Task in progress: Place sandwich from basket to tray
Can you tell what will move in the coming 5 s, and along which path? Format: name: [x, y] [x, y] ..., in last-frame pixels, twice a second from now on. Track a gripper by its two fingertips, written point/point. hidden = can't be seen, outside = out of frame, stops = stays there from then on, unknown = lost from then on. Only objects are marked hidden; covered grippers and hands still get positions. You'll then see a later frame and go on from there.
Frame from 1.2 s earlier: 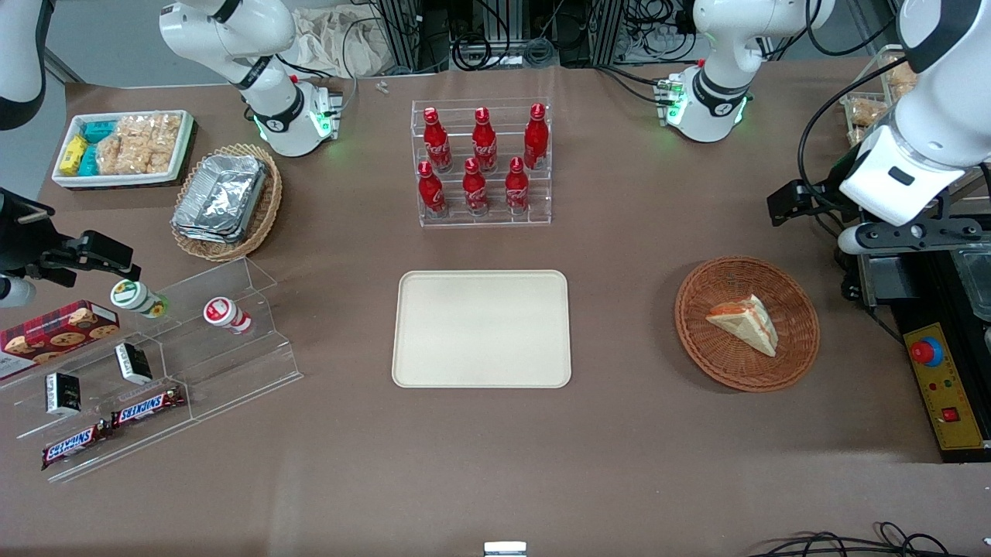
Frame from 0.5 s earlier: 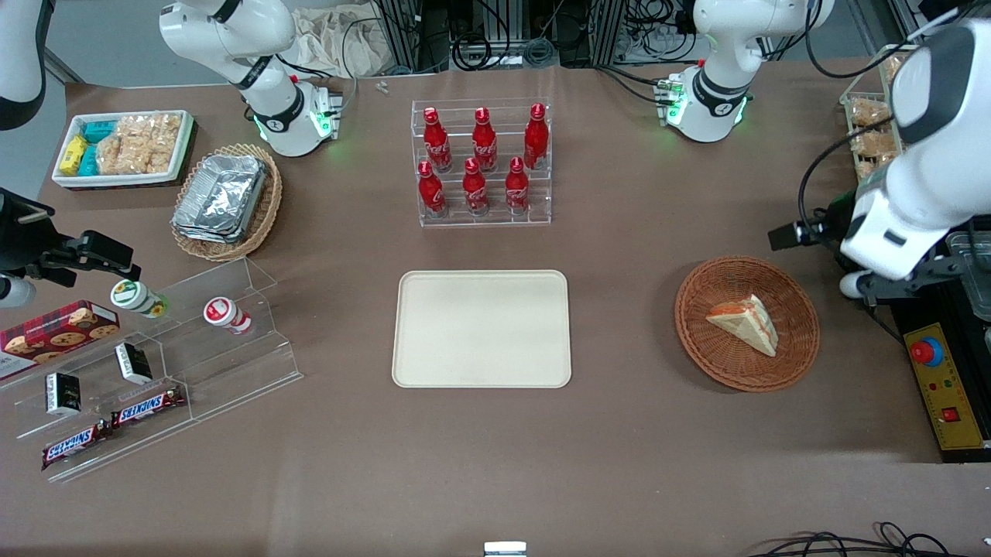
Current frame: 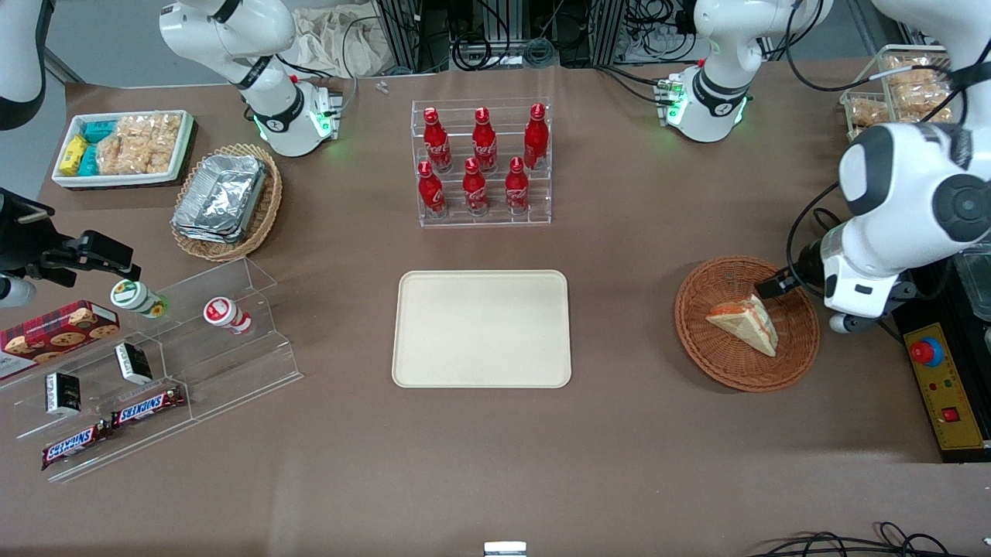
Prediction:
triangular sandwich: [746, 322] [746, 322] [746, 322] [754, 312] [721, 296] [626, 292] [577, 301] [565, 311] [553, 320] stops
gripper: [762, 296]/[801, 272] [748, 323]/[771, 290] [738, 332]/[758, 300] [749, 331]/[758, 319] [734, 286]/[742, 281] [610, 278]/[619, 276] [559, 285]/[568, 285] [549, 304]/[557, 304] [532, 313]/[570, 313] [577, 338]/[624, 323] [665, 293]/[719, 286]

